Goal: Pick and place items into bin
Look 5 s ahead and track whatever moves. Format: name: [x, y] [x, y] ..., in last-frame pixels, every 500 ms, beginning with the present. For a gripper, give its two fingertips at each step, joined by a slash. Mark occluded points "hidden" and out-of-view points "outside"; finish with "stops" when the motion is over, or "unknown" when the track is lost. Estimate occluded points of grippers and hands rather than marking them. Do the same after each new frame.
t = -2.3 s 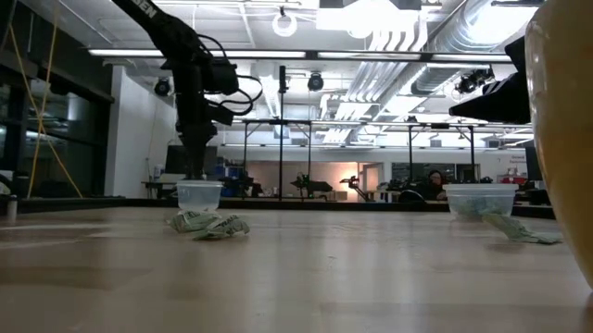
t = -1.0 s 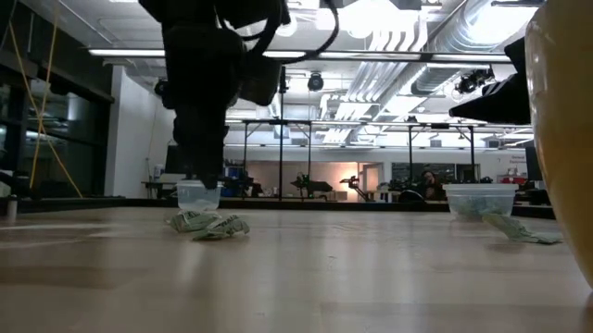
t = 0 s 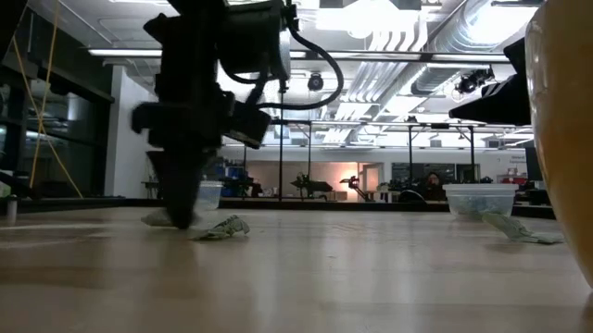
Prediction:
crumpled green wrapper: [170, 218] [193, 165] [200, 162] [200, 194] [200, 202] [200, 202] [200, 202] hidden [200, 202] stops
crumpled green wrapper: [221, 228] [221, 228] [221, 228] [221, 228] [221, 228] [221, 228] [221, 228] [220, 230] [209, 222] [205, 191] [198, 169]
robot's left gripper: [181, 232]/[180, 233] [206, 164]/[206, 164] [207, 166]/[208, 166] [206, 166]/[213, 166] [256, 152]/[258, 142] [257, 161]/[262, 137] [231, 222]/[262, 207] [230, 240]/[250, 239] [244, 233]/[244, 233] [222, 164]/[222, 166] [204, 171]/[204, 171]

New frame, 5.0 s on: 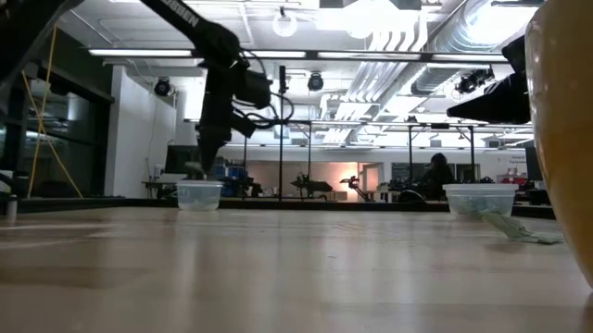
crumpled green wrapper: [198, 169] [197, 184] [196, 198] stops
crumpled green wrapper: [519, 229] [519, 229] [519, 229] [519, 229] [519, 229] [519, 229] [519, 229] [519, 229] [507, 221] [477, 198] [429, 167]
robot's left gripper: [204, 171]/[204, 171] [208, 172]/[210, 175] [341, 126]/[336, 121] [314, 134]/[310, 134] [295, 142]/[293, 140] stops
robot's right gripper: [448, 113]/[448, 113] [447, 114]/[447, 114] [448, 116]/[448, 116] [471, 88]/[462, 94] [539, 123]/[492, 137] [542, 168]/[492, 172] [540, 206]/[491, 207] [526, 242]/[478, 237] [513, 230]/[484, 229] [510, 237]/[498, 237] [416, 179]/[415, 179]

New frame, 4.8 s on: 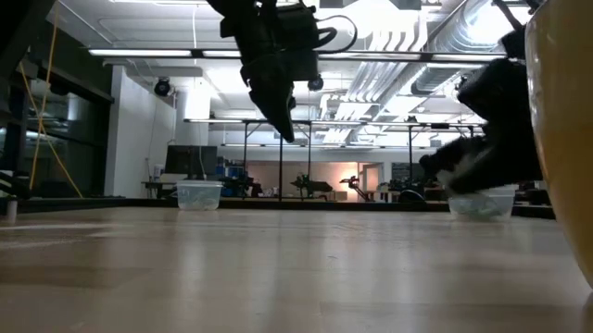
crumpled green wrapper: [459, 185] [385, 140] [347, 113] [345, 108] [343, 102] [339, 98] [327, 95] [315, 93] [304, 97] [281, 116] [224, 150]
robot's left gripper: [291, 143]/[289, 141] [302, 139]/[301, 138] [313, 132]/[312, 129] [331, 125]/[333, 113] [338, 120]/[348, 103] [343, 114]/[348, 105] [344, 112]/[345, 110] [310, 116]/[311, 116] [303, 113]/[304, 113] [280, 130]/[281, 130] [216, 158]/[218, 158]
robot's right gripper: [453, 198]/[452, 198] [372, 144]/[372, 144] [339, 114]/[339, 114] [336, 107]/[336, 107] [335, 95]/[335, 95] [335, 92]/[335, 92] [334, 90]/[336, 89] [360, 78]/[362, 79] [420, 44]/[419, 44] [459, 67]/[459, 68] [459, 74]/[459, 74]

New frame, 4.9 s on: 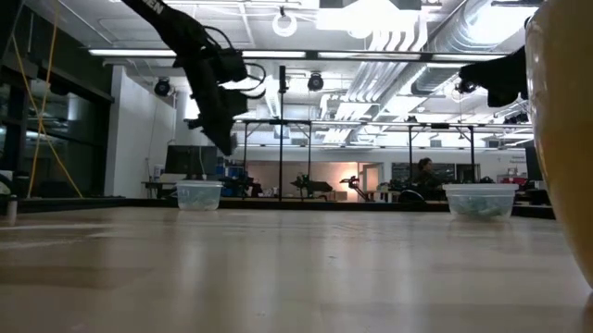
crumpled green wrapper: [231, 142] [196, 179] [198, 186] [200, 192] stops
robot's left gripper: [226, 155]/[228, 155] [202, 172]/[205, 172] [217, 169]/[224, 168] [306, 131]/[307, 131] [242, 77]/[242, 76] [175, 54]/[174, 52] [148, 68]/[147, 67] [134, 67]/[131, 65] [122, 65]/[116, 62] stops
robot's right gripper: [460, 71]/[460, 72] [460, 75]/[459, 75] [458, 75]/[458, 75] [455, 80]/[455, 80] [455, 78]/[455, 78] [455, 78]/[455, 78] [467, 68]/[467, 68] [478, 82]/[478, 82] [483, 85]/[482, 86] stops

